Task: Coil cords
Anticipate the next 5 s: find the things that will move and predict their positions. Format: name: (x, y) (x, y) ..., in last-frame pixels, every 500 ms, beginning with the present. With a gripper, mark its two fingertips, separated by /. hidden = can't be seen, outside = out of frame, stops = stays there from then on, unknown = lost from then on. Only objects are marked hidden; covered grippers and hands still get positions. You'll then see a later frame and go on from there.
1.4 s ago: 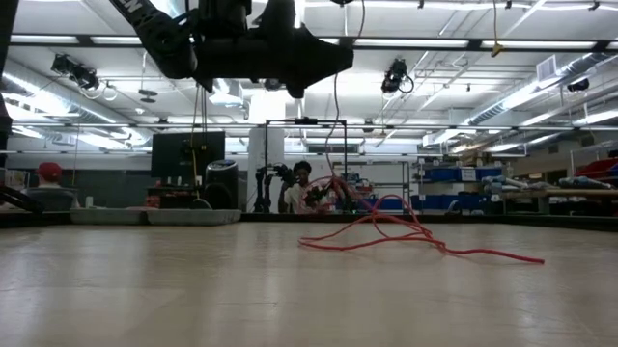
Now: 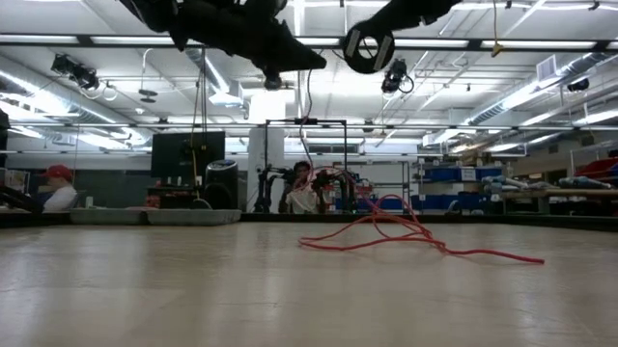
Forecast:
red cord: (375, 212) (377, 211) (380, 211) (382, 210) (382, 208) (383, 207) stops
black spool: (368, 47) (356, 53) (344, 60) (336, 62) (339, 51) (349, 43) (354, 46) (354, 48) (353, 47) (349, 42) (346, 34)
robot's left gripper: (325, 65)/(325, 65) (338, 31)/(338, 31) (343, 39)/(343, 39) (357, 44)/(357, 44) (356, 63)/(357, 61) (353, 70)/(356, 66) (354, 68)/(357, 64) (352, 66)/(355, 61) (353, 66)/(353, 66) (358, 50)/(358, 50) (366, 72)/(366, 72)
robot's right gripper: (360, 32)/(360, 32) (346, 54)/(346, 54) (337, 54)/(337, 54) (333, 49)/(333, 49) (338, 33)/(338, 33) (346, 27)/(346, 27) (350, 30)/(350, 30) (351, 32)/(351, 32) (350, 32)/(350, 32) (345, 28)/(345, 28) (344, 17)/(345, 17)

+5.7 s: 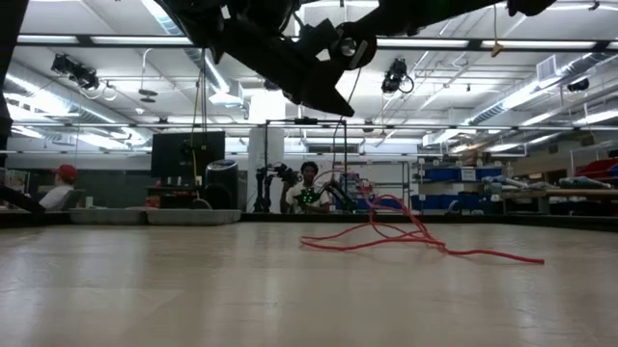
red cord: (384, 212) (382, 216) (373, 219) (361, 220) (362, 220) (364, 220) (365, 220) (363, 218) (361, 215) stops
black spool: (352, 46) (358, 67) (353, 67) (356, 73) (359, 81) (362, 89) (365, 97) (359, 83) (351, 62) (349, 54) (348, 52)
robot's left gripper: (352, 115)/(352, 115) (337, 107)/(338, 107) (319, 112)/(324, 116) (308, 113)/(313, 119) (306, 113)/(310, 119) (303, 105)/(307, 111) (315, 105)/(318, 109) (316, 59)/(319, 58) (339, 88)/(340, 83) (358, 115)/(361, 108) (358, 114)/(360, 110)
robot's right gripper: (352, 29)/(352, 29) (355, 49)/(355, 49) (351, 50)/(351, 50) (352, 58)/(352, 58) (354, 72)/(354, 72) (357, 79)/(357, 79) (359, 83)/(359, 83) (356, 73)/(356, 73) (350, 45)/(350, 45) (349, 37)/(349, 37) (348, 35)/(348, 35)

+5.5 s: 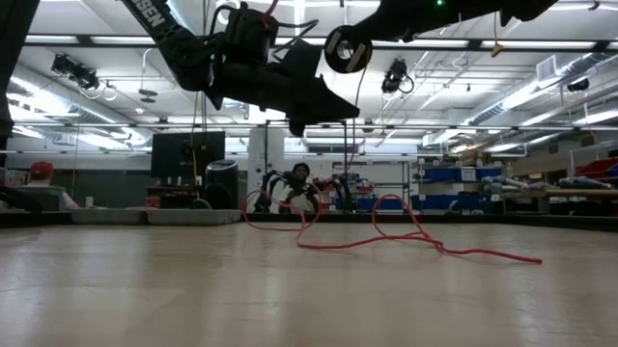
red cord: (359, 213) (358, 213) (357, 213) (355, 214) (353, 214) (353, 213) (353, 211) (353, 208) (357, 206) (358, 206) (369, 203)
black spool: (348, 49) (346, 48) (347, 49) (357, 66) (359, 91) (346, 103) (341, 90) (336, 77) (341, 60) (347, 64) (364, 67)
robot's left gripper: (358, 113)/(358, 113) (355, 112)/(355, 112) (350, 115)/(350, 115) (334, 109)/(334, 109) (324, 90)/(324, 90) (328, 80)/(328, 80) (331, 74)/(331, 74) (341, 78)/(343, 76) (344, 91)/(347, 88) (343, 95)/(347, 92) (347, 80)/(349, 77)
robot's right gripper: (348, 34)/(348, 34) (344, 28)/(344, 28) (346, 32)/(346, 32) (353, 49)/(353, 49) (357, 74)/(357, 74) (341, 93)/(341, 93) (332, 82)/(332, 82) (331, 62)/(331, 62) (343, 46)/(344, 46) (347, 49)/(348, 49) (366, 49)/(366, 49)

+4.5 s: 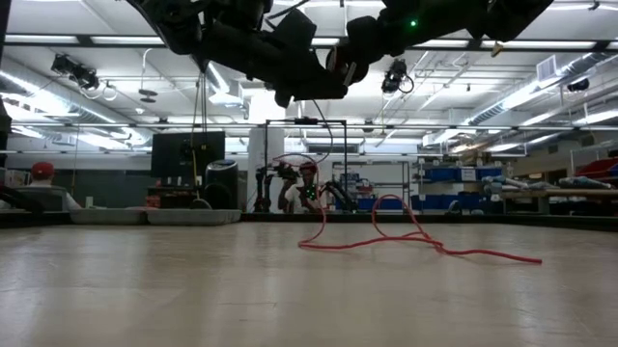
red cord: (358, 206) (369, 203) (381, 200) (385, 200) (385, 200) stops
black spool: (347, 64) (364, 67) (361, 66) (363, 71) (363, 73) (363, 74) (362, 76) (360, 74) (353, 64) (351, 63) (359, 79)
robot's left gripper: (343, 95)/(347, 92) (347, 80)/(349, 77) (350, 72)/(352, 70) (345, 75)/(346, 74) (347, 71)/(348, 70) (345, 75)/(346, 74) (346, 59)/(348, 58) (360, 49)/(360, 49) (376, 57)/(376, 57) (375, 60)/(375, 60) (372, 61)/(372, 61)
robot's right gripper: (347, 49)/(348, 49) (366, 49)/(366, 49) (361, 49)/(361, 49) (364, 54)/(364, 54) (364, 55)/(364, 55) (364, 56)/(364, 56) (363, 58)/(363, 58) (361, 56)/(361, 56) (356, 49)/(356, 49) (351, 35)/(351, 35) (357, 54)/(357, 54)

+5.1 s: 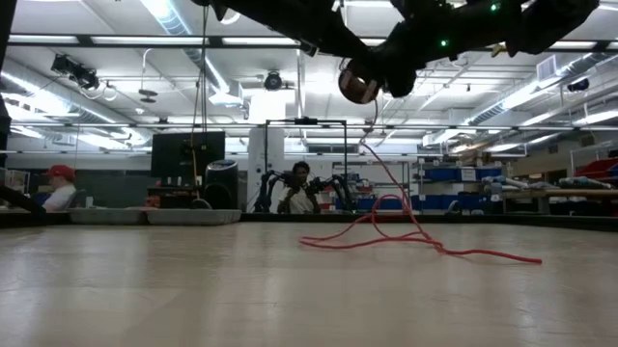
red cord: (390, 200) (392, 200) (390, 192) (392, 190) (395, 190) (397, 190) stops
black spool: (360, 82) (368, 74) (374, 50) (374, 37) (372, 27) (373, 24) (374, 25) (369, 29) (359, 38) (356, 40) (352, 21)
robot's left gripper: (372, 56)/(372, 56) (380, 38)/(380, 38) (384, 29)/(386, 25) outside (375, 14)/(375, 11) (348, 34)/(351, 38) (347, 11)/(351, 15) (334, 17)/(335, 18) (333, 32)/(333, 32) (334, 27)/(334, 26) (337, 28)/(338, 26)
robot's right gripper: (358, 61)/(358, 61) (363, 56)/(363, 56) (369, 31)/(369, 31) (375, 4)/(375, 4) outside (385, 6)/(385, 6) outside (374, 4)/(374, 4) (362, 18)/(362, 18) (360, 23)/(360, 23) (358, 1)/(358, 1)

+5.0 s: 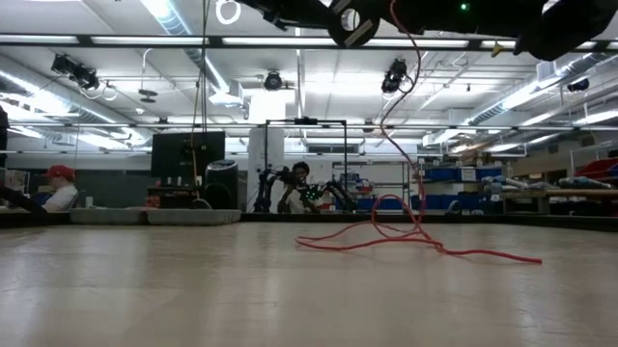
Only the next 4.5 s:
red cord: (400, 189) (400, 188) (393, 187) (383, 184) (380, 183) (381, 182) (380, 181) (383, 181) (387, 183) (390, 185)
black spool: (352, 21) (351, 22) (336, 24) (324, 12) (318, 4) (314, 2) hidden hidden hidden hidden
robot's left gripper: (337, 28)/(338, 26) (343, 36)/(343, 36) (331, 39)/(331, 39) (316, 43)/(316, 43) outside (280, 14)/(280, 14) outside outside outside outside
robot's right gripper: (358, 1)/(358, 1) (352, 3)/(354, 4) (372, 4)/(377, 2) (385, 12)/(384, 17) (382, 1)/(384, 4) outside/(385, 1) (383, 4)/(382, 9) outside outside (387, 2)/(387, 2)

